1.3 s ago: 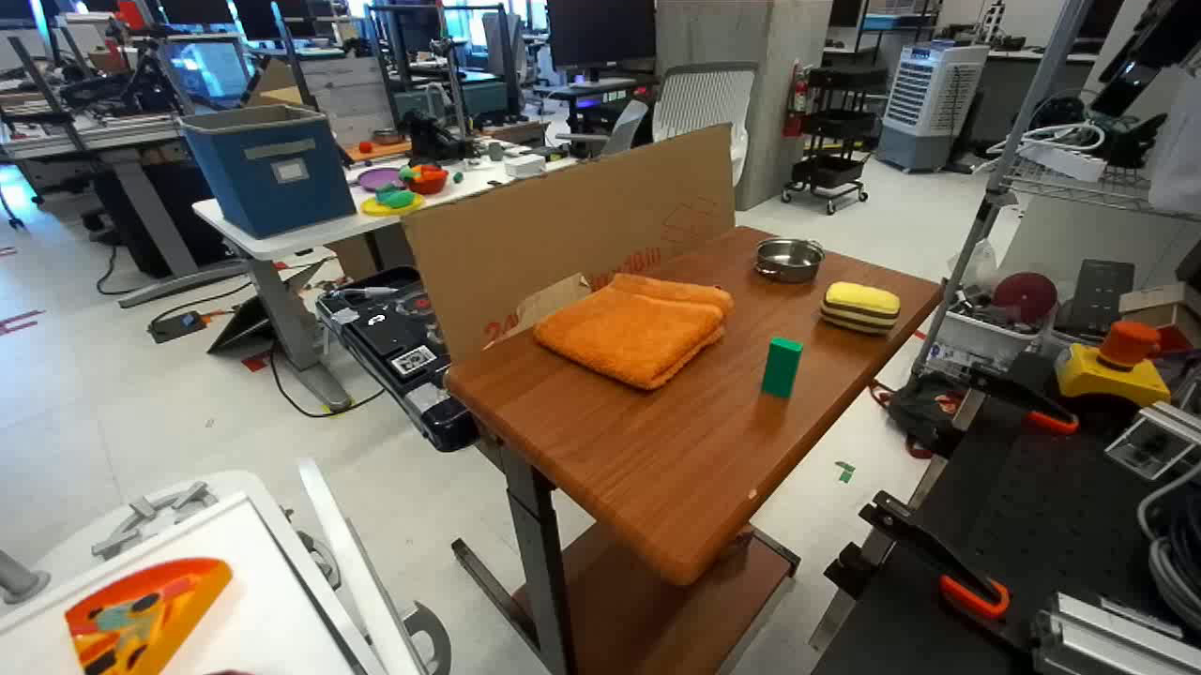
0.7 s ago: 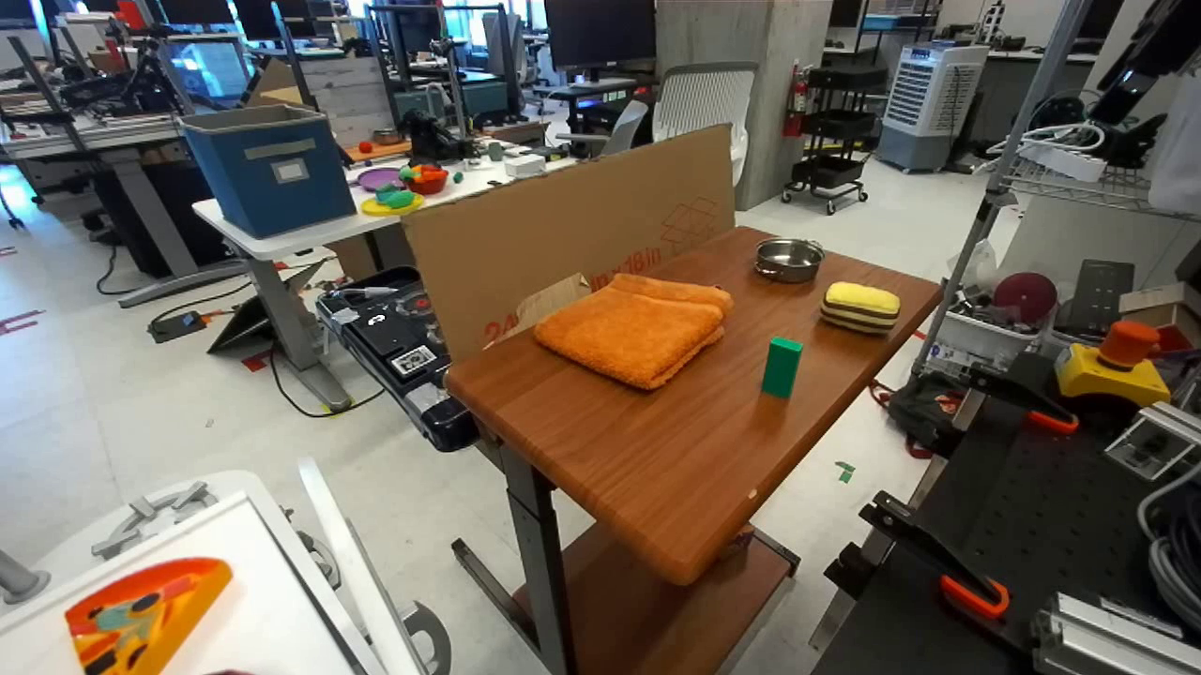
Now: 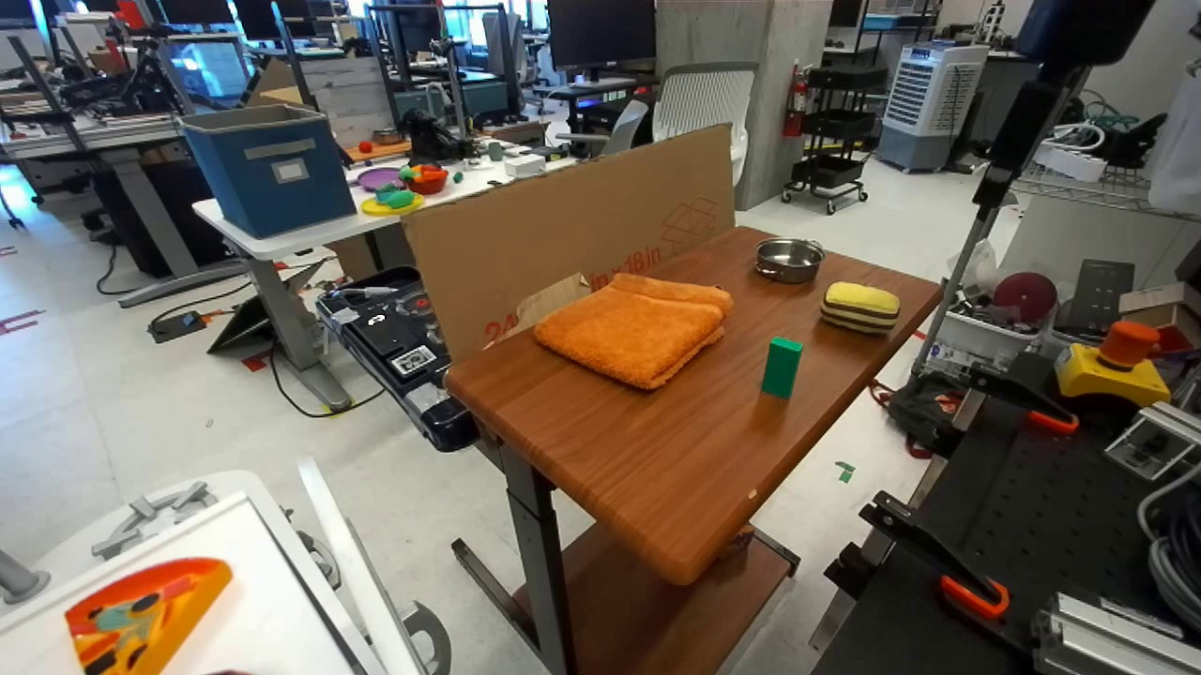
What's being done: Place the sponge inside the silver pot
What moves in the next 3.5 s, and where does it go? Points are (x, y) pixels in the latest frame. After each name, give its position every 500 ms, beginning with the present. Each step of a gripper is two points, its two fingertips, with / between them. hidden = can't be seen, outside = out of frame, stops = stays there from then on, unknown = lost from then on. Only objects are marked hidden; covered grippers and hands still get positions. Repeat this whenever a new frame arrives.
yellow striped sponge: (861, 308) (861, 308) (861, 308) (858, 285) (839, 216) (813, 222) (794, 247) (790, 253)
gripper: (1009, 175)/(989, 202) (930, 250)/(908, 280) (877, 297)/(858, 324) (858, 306)/(852, 316) (841, 222)/(837, 226) (816, 228)/(811, 232) (797, 259)/(788, 269) (809, 231)/(789, 257)

